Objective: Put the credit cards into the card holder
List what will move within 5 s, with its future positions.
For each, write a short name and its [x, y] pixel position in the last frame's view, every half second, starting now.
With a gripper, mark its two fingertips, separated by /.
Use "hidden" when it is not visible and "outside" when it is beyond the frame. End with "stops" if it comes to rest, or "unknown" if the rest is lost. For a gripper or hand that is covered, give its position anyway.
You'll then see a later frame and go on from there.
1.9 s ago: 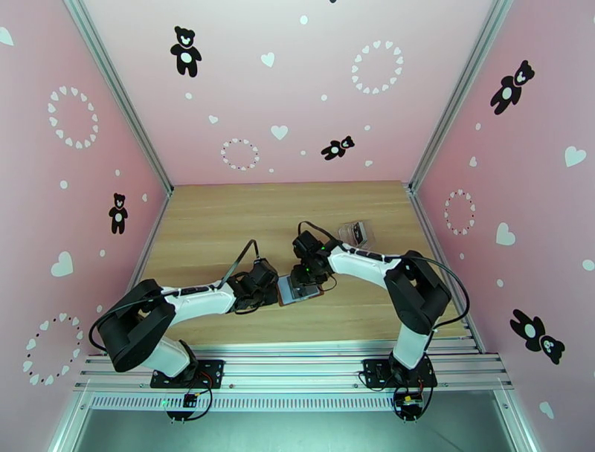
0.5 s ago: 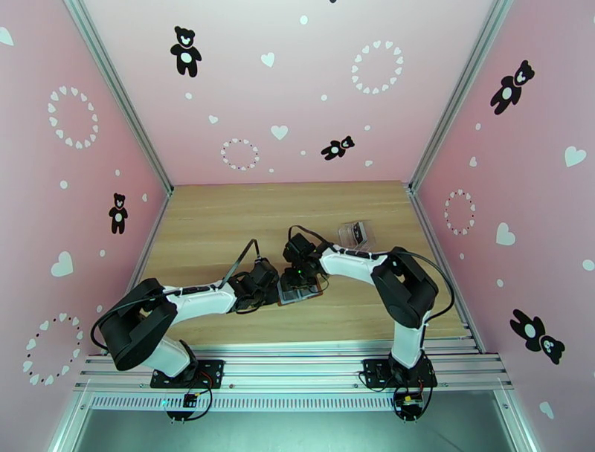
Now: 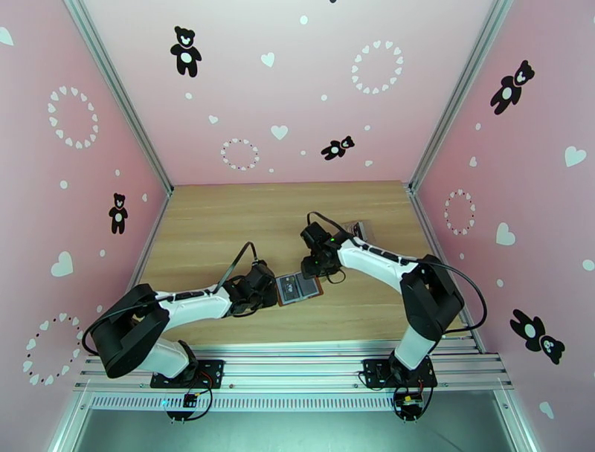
brown leather card holder: [299, 286] [299, 286] [299, 286] [298, 287] [301, 286] [305, 285] [300, 285] [304, 284] [308, 282] [315, 281] [318, 280]
left gripper: [276, 294]/[275, 289] [276, 294]/[275, 289] [276, 294]/[275, 289] [280, 294]/[279, 289] [287, 292]/[285, 286] [294, 288]/[292, 283] [298, 283]/[296, 279] [305, 282]/[304, 277] [312, 281]/[310, 277] stops
right gripper: [308, 277]/[306, 272] [317, 277]/[315, 272] [321, 278]/[319, 273] [320, 280]/[318, 274] [318, 280]/[316, 275] [314, 282]/[312, 276] [305, 285]/[304, 280] [313, 283]/[312, 278] [320, 281]/[320, 276] [323, 279]/[323, 273] [325, 278]/[325, 272]

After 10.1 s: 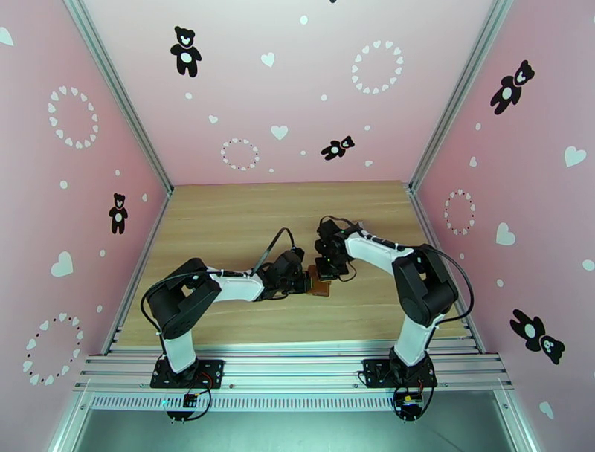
left gripper: [311, 284]/[311, 279] [311, 284]/[311, 279] [311, 284]/[311, 279] [311, 284]/[311, 279] [311, 284]/[311, 279] [311, 284]/[310, 279] [308, 292]/[306, 277] [231, 246]/[193, 257] [214, 250]/[177, 259] [216, 238]/[178, 246] [217, 237]/[180, 243]
right gripper: [324, 280]/[322, 276] [326, 280]/[323, 276] [325, 280]/[323, 276] [324, 280]/[322, 276] [324, 280]/[321, 276] [323, 280]/[320, 276] [316, 280]/[313, 276] [351, 245]/[384, 238] [366, 248]/[401, 251] stops

